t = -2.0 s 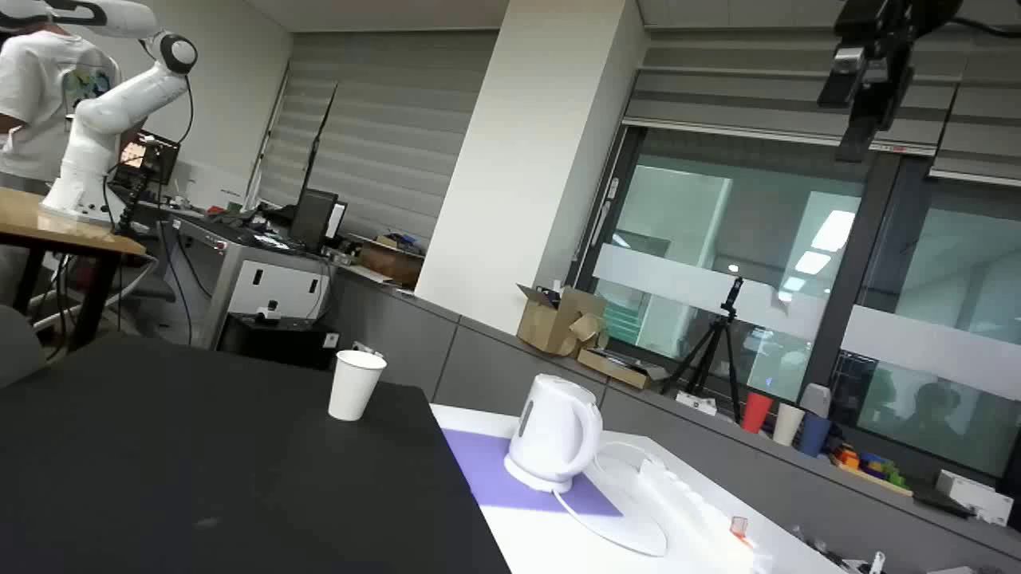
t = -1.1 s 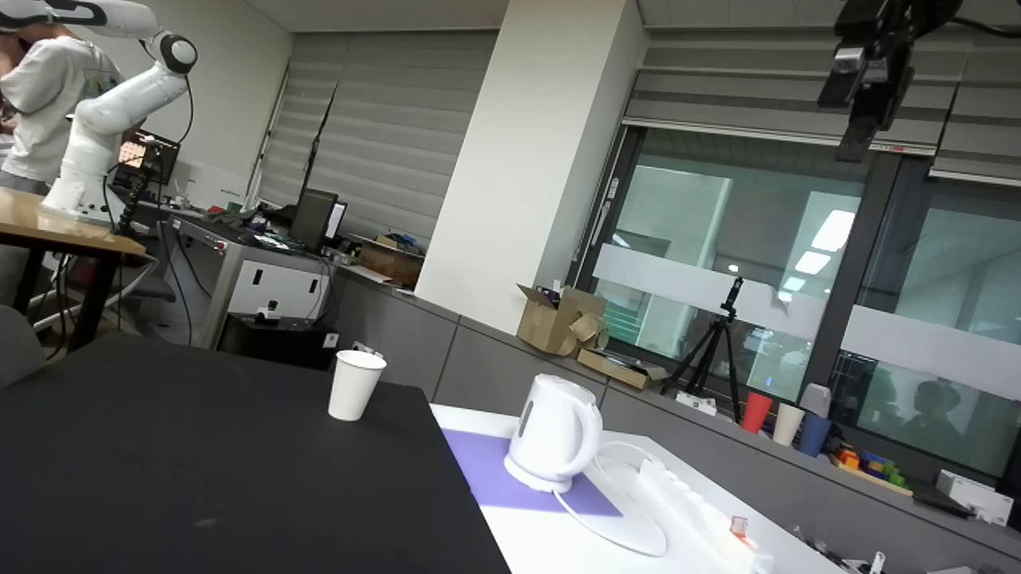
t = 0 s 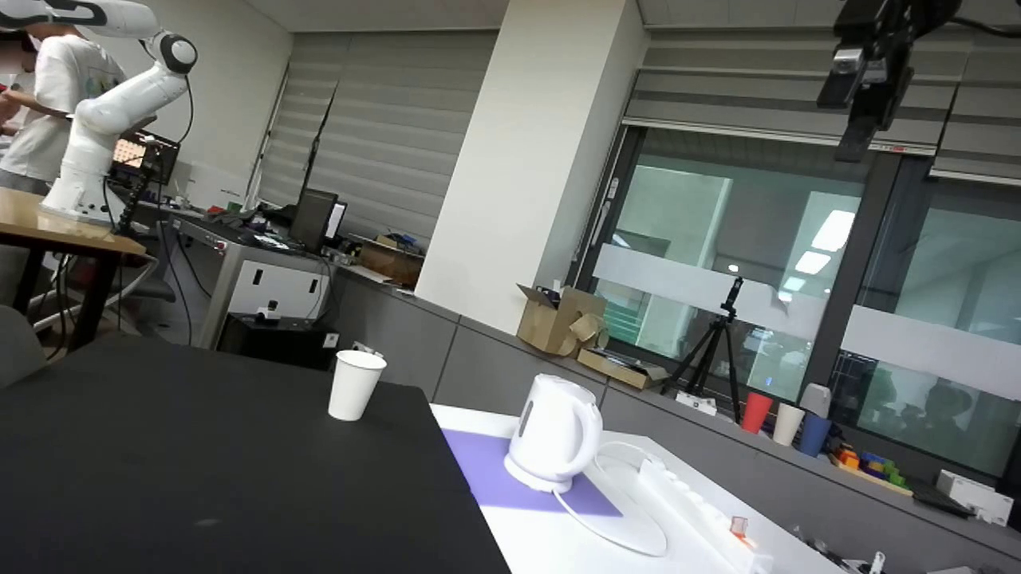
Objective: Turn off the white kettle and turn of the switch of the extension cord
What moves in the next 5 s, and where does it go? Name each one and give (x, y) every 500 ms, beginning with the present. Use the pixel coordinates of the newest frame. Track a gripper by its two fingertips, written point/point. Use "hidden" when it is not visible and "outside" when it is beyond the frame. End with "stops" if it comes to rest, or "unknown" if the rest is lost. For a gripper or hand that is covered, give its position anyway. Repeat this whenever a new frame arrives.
gripper: (843, 157)/(832, 108) (824, 218)/(798, 194) (795, 289)/(779, 281) (746, 320)/(745, 320) (728, 336)/(728, 336) (729, 334)/(729, 334) (721, 332)/(720, 332) (669, 366)/(668, 366) (618, 400)/(618, 400) (596, 406)/(595, 406) (594, 403)/(593, 403)

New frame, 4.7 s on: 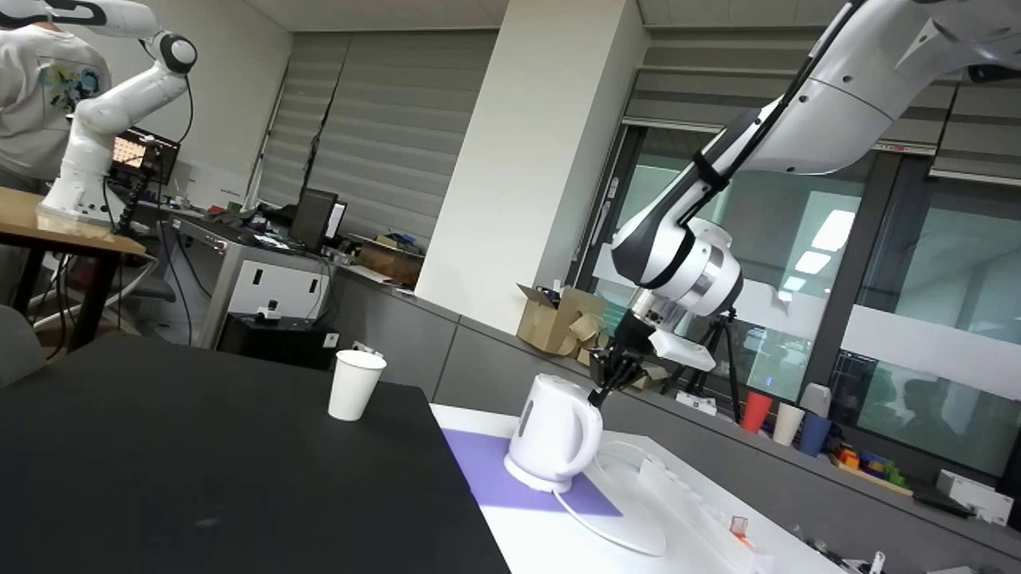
gripper: (594, 404)/(594, 404) (594, 401)/(594, 401) (608, 389)/(608, 389) (625, 372)/(625, 372) (627, 371)/(626, 371) (624, 378)/(624, 377) (621, 395)/(621, 395) (618, 405)/(618, 405) (611, 409)/(610, 409) (606, 416)/(605, 416) (602, 417)/(602, 417)

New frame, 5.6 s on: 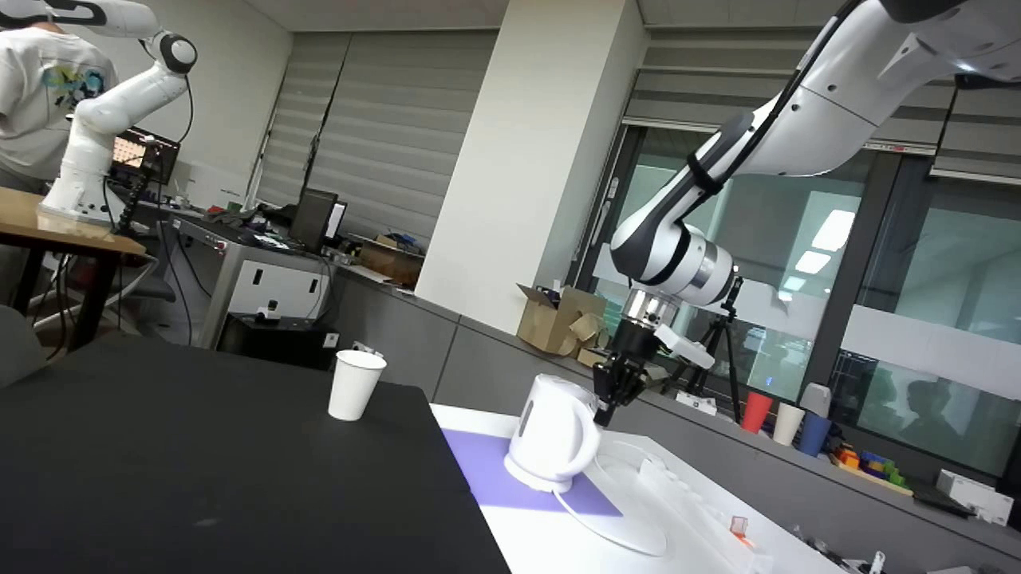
gripper: (601, 425)/(601, 425) (600, 424)/(600, 424) (601, 425)/(600, 425) (600, 420)/(600, 420) (598, 415)/(598, 415) (600, 418)/(600, 418) (605, 433)/(605, 433) (624, 405)/(624, 405) (683, 374)/(682, 374) (727, 411)/(727, 411) (758, 480)/(758, 480)

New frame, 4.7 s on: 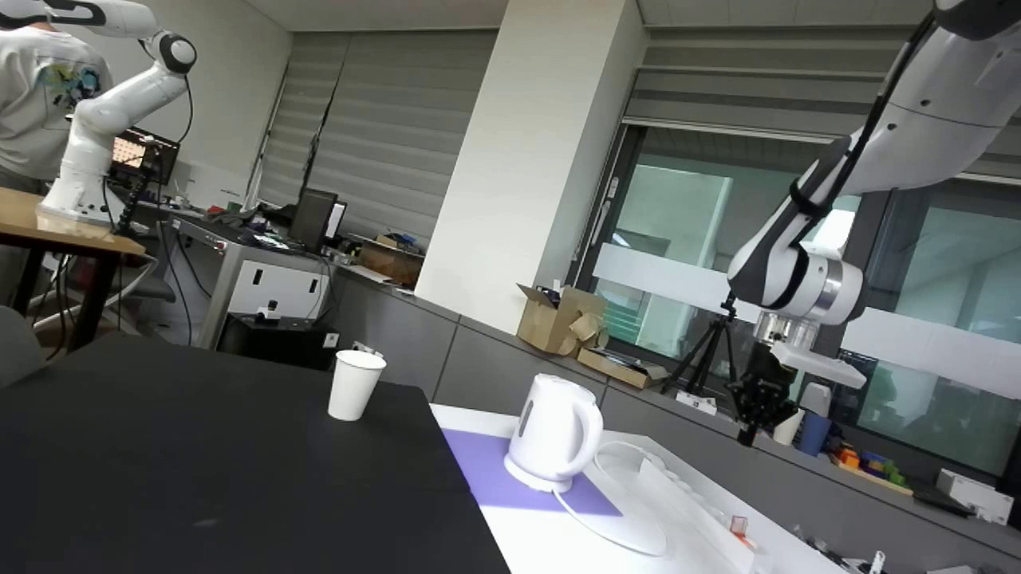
gripper: (744, 443)/(744, 443) (763, 507)/(762, 507) (767, 524)/(767, 524) (764, 525)/(763, 525) (756, 542)/(756, 542) (752, 542)/(751, 541) (752, 544)/(752, 544) (755, 544)/(754, 544) (751, 540)/(750, 540) (748, 538)/(748, 538) (728, 526)/(727, 526)

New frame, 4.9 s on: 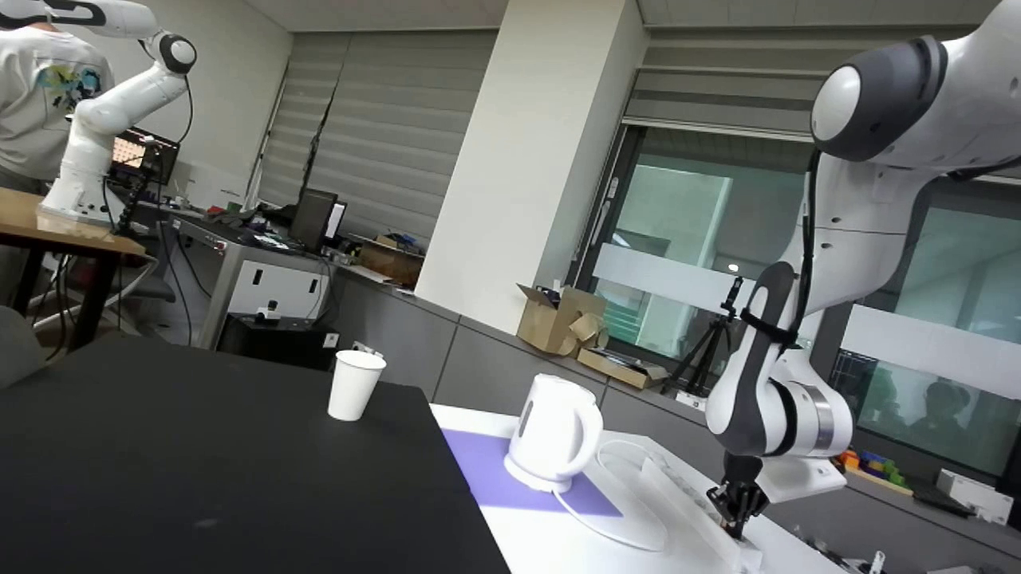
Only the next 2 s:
gripper: (734, 533)/(734, 533) (725, 488)/(725, 488) (744, 460)/(724, 463) (756, 445)/(717, 447) (760, 447)/(720, 448)

